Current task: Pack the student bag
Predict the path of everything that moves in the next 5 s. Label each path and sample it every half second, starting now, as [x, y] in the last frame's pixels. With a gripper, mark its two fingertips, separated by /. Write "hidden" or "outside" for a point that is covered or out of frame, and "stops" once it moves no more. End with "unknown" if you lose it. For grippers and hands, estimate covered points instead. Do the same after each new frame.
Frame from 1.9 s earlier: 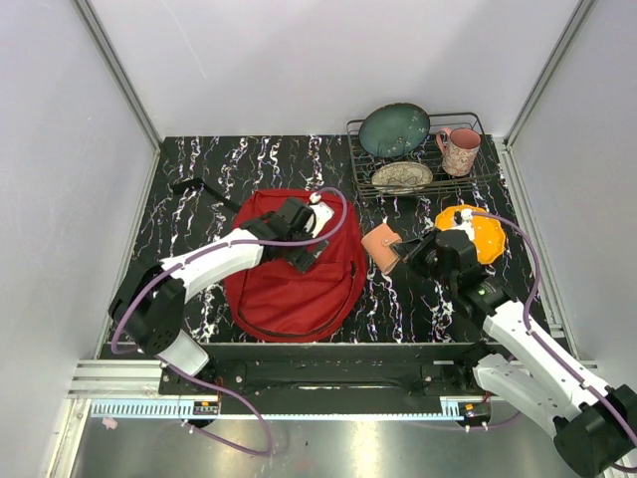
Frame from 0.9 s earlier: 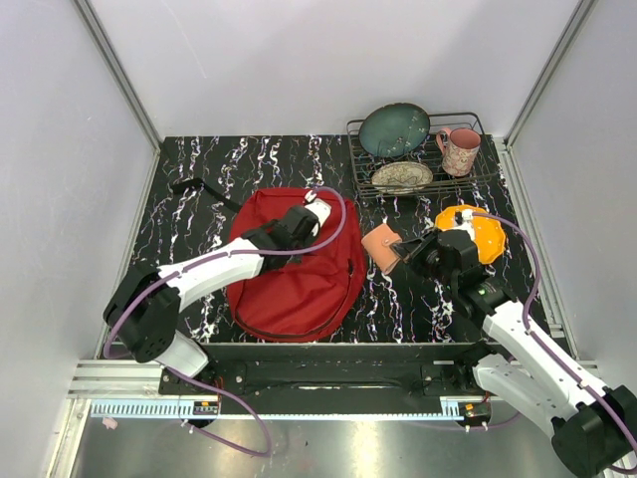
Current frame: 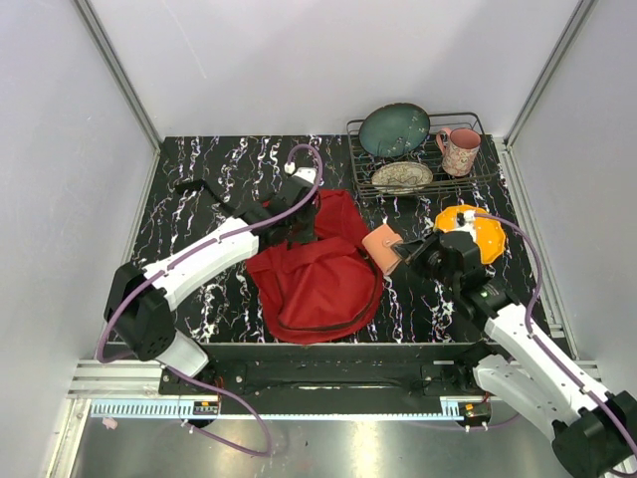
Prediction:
pink wallet: [383, 248] [380, 248] [368, 248] [351, 251] [343, 257] [331, 260] [327, 267] [327, 262] [326, 254] [322, 251] [320, 248]
right gripper: [391, 246]/[397, 254] [387, 245]/[393, 253] [376, 245]/[382, 252] [360, 248]/[365, 254] [352, 254]/[357, 259] [338, 258]/[344, 263] [335, 265]/[341, 270] [333, 257]/[339, 263] [331, 246]/[336, 253] [328, 241]/[333, 248] [328, 239]/[332, 246]

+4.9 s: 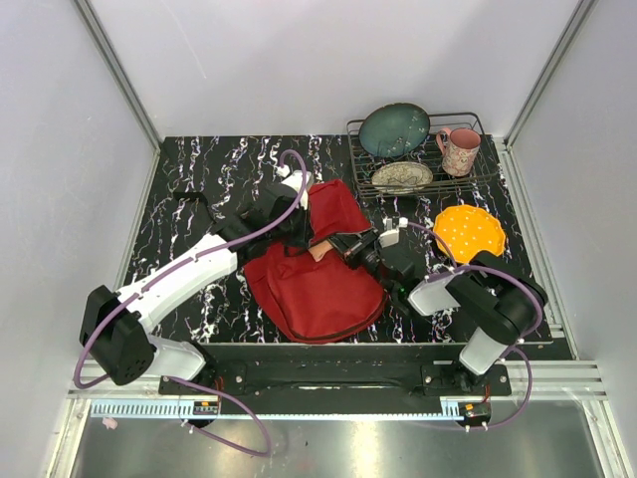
pink wallet: [320, 248] [317, 246] [314, 244] [310, 246] [307, 248] hidden hidden hidden [305, 238] stops
left gripper: [302, 247]/[308, 244] [301, 245]/[307, 242] [297, 244]/[303, 241] [296, 243]/[302, 240] [294, 242]/[300, 239] [294, 241]/[300, 238] [289, 246]/[302, 244] [278, 256]/[297, 255] [265, 267]/[286, 264] [262, 278]/[284, 274] [262, 282]/[284, 278]
right gripper: [328, 239]/[332, 246] [325, 238]/[329, 245] [319, 236]/[323, 243] [315, 238]/[319, 245] [311, 241]/[315, 248] [308, 239]/[313, 246] [308, 236]/[317, 245] [309, 231]/[323, 242] [310, 221]/[322, 230] [322, 235]/[328, 241] [327, 239]/[332, 245]

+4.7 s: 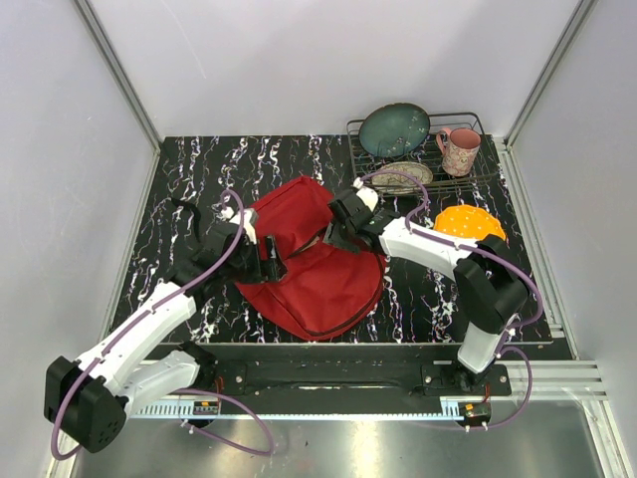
left gripper: [262, 281]/[284, 277] [262, 282]/[284, 278] [263, 284]/[284, 280] [262, 283]/[282, 278] [255, 290]/[273, 281] [252, 289]/[273, 273] [251, 284]/[273, 264] [252, 281]/[272, 261] [256, 275]/[272, 260] [261, 267]/[270, 260] [264, 261]/[268, 257]
right gripper: [323, 238]/[329, 244] [328, 240]/[334, 246] [333, 241]/[338, 247] [335, 243]/[340, 251] [313, 223]/[326, 234] [296, 234]/[311, 241] [286, 251]/[301, 255] [281, 257]/[294, 260] [278, 263]/[289, 264] [275, 266]/[285, 267] [278, 267]/[285, 268]

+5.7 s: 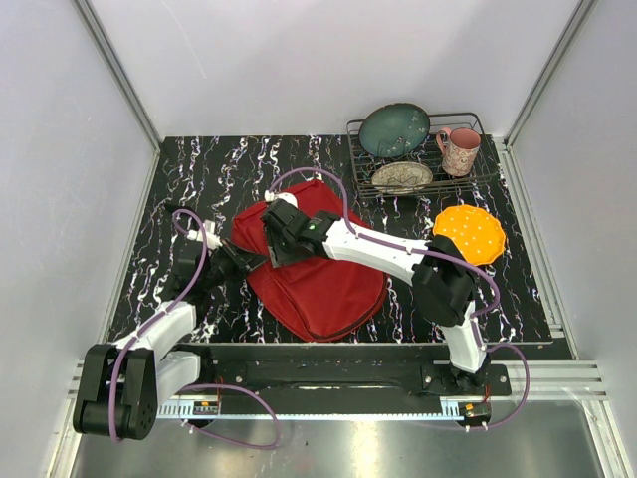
left gripper: [264, 261]/[267, 258] [264, 260]/[267, 257] [264, 260]/[267, 257] [265, 260]/[268, 257] [265, 260]/[268, 257] [264, 261]/[267, 258] [247, 275]/[274, 252] [260, 280]/[280, 258] [276, 281]/[288, 267] [273, 268]/[279, 261] [264, 259]/[267, 255]
right gripper: [273, 266]/[281, 266] [274, 261]/[282, 261] [275, 262]/[282, 262] [281, 264]/[287, 264] [292, 260]/[296, 261] [306, 252]/[310, 253] [311, 249]/[315, 250] [308, 253]/[312, 254] [307, 257]/[311, 258] [307, 257]/[311, 258] [300, 252]/[307, 255]

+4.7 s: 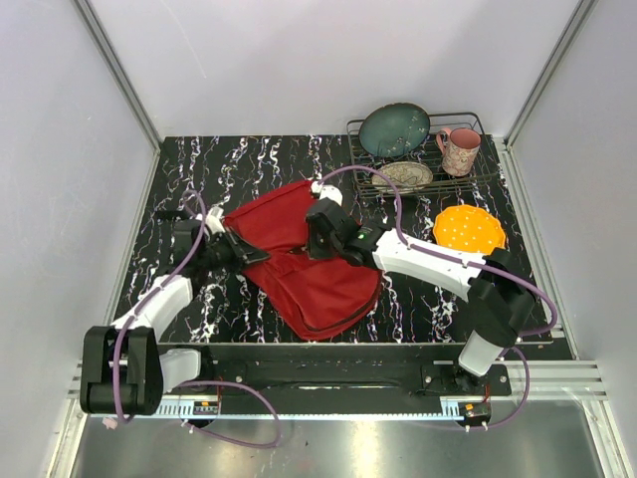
red backpack: [304, 258] [299, 256] [294, 255] [291, 254] [293, 254] [293, 254] [294, 255] [295, 255] [296, 257] [304, 257] [312, 256]
left gripper: [267, 259]/[270, 255] [262, 258]/[265, 255] [258, 257]/[261, 254] [256, 257]/[259, 254] [257, 257]/[260, 254] [259, 257]/[262, 254] [258, 257]/[261, 254] [257, 257]/[260, 254] [256, 259]/[259, 256] [256, 239]/[262, 234] [243, 229]/[259, 218]
right gripper: [308, 255]/[312, 257] [294, 250]/[303, 254] [281, 246]/[294, 250] [271, 242]/[287, 246] [271, 243]/[283, 246] [283, 244]/[289, 246] [310, 231]/[314, 233] [326, 221]/[330, 223] [334, 226]/[338, 228] [352, 239]/[356, 243] [364, 239]/[375, 247]

